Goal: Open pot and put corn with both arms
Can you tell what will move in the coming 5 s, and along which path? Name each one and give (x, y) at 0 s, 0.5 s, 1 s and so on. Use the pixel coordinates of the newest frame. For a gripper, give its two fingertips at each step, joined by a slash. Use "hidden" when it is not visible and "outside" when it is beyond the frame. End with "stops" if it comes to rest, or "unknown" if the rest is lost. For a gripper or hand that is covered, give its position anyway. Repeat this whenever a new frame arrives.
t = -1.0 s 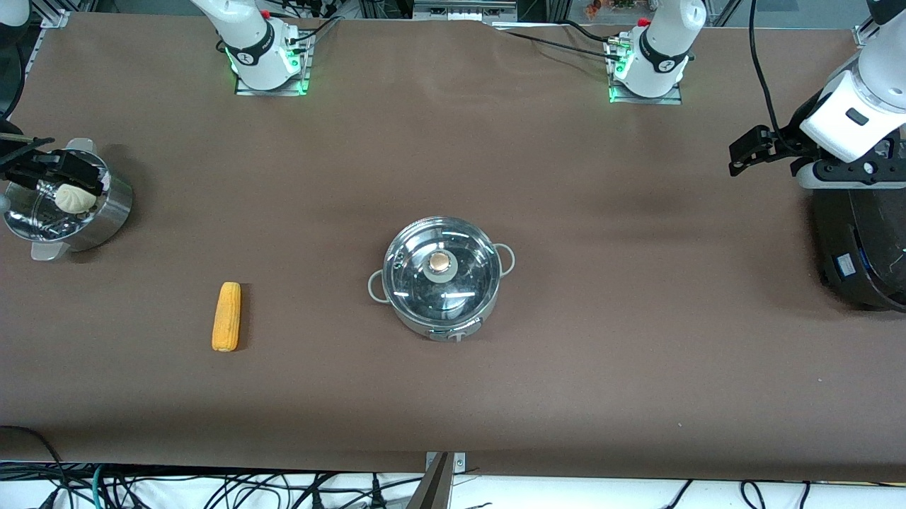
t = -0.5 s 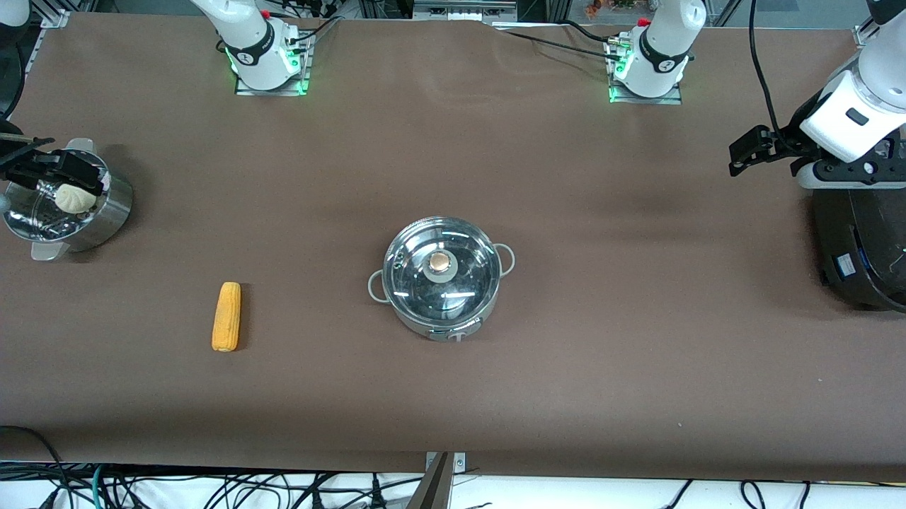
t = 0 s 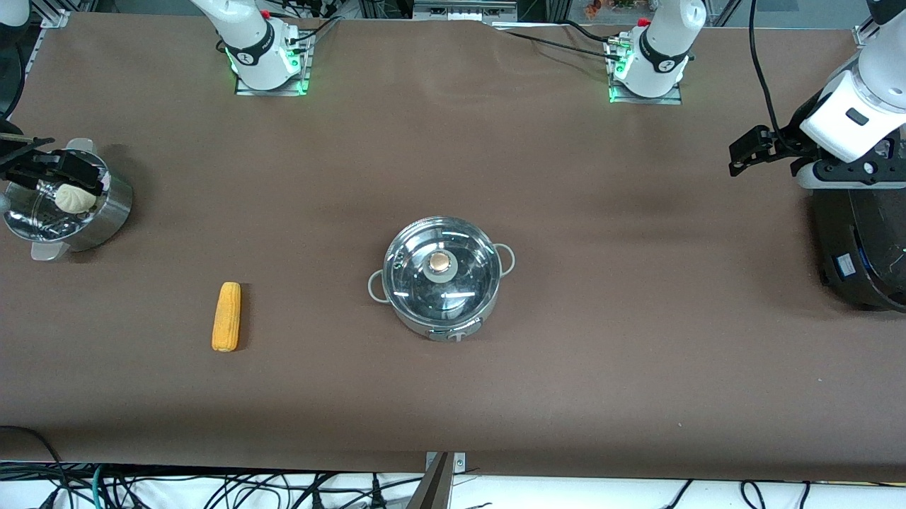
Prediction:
yellow corn cob: (226, 317) (226, 317) (226, 317) (226, 317) (226, 317) (226, 317) (226, 317) (226, 317) (226, 308) (291, 299) (360, 290)
glass pot lid with knob: (440, 269) (440, 269) (440, 269) (440, 269) (440, 269) (440, 269) (440, 269) (444, 264) (569, 249) (596, 252) (615, 256)
robot's left gripper: (733, 170)/(790, 170) (728, 170)/(785, 171) (675, 168)/(728, 176) (518, 216)/(564, 236) (416, 242)/(458, 262) (412, 253)/(451, 271) (424, 264)/(447, 274) (432, 254)/(453, 263) (542, 237)/(570, 240) (651, 246)/(678, 248) (633, 267)/(655, 270)
robot's right gripper: (38, 184)/(97, 190) (38, 184)/(97, 190) (38, 184)/(97, 190) (53, 194)/(110, 199) (159, 277)/(203, 278) (187, 301)/(227, 302) (194, 314)/(232, 314) (203, 323)/(237, 323) (216, 316)/(234, 316) (284, 274)/(298, 275) (427, 250)/(442, 251)

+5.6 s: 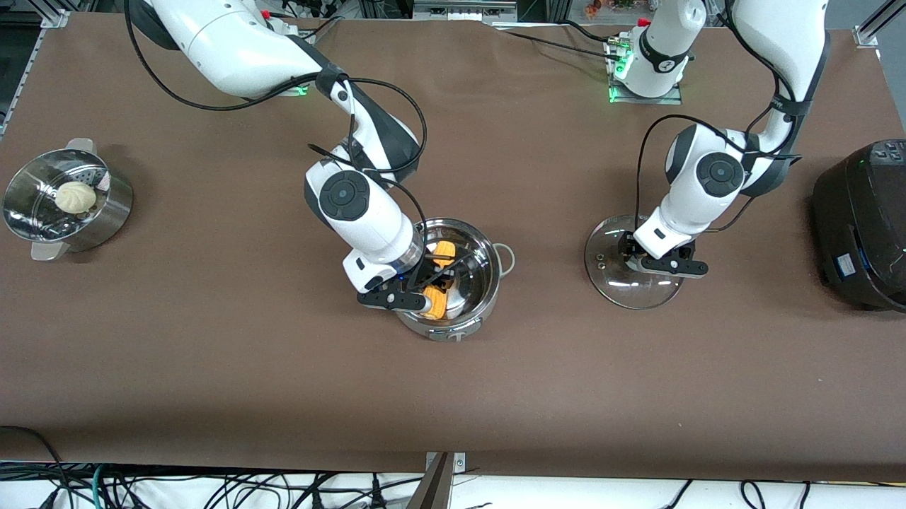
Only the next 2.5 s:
robot's left gripper: (627, 258)/(660, 262) (666, 236)/(714, 238) (741, 208)/(799, 210) (766, 203)/(825, 202) stops
robot's right gripper: (430, 288)/(443, 289) (425, 278)/(463, 281) (288, 258)/(339, 262) (114, 254)/(167, 264) (114, 232)/(165, 244) (127, 219)/(176, 231)

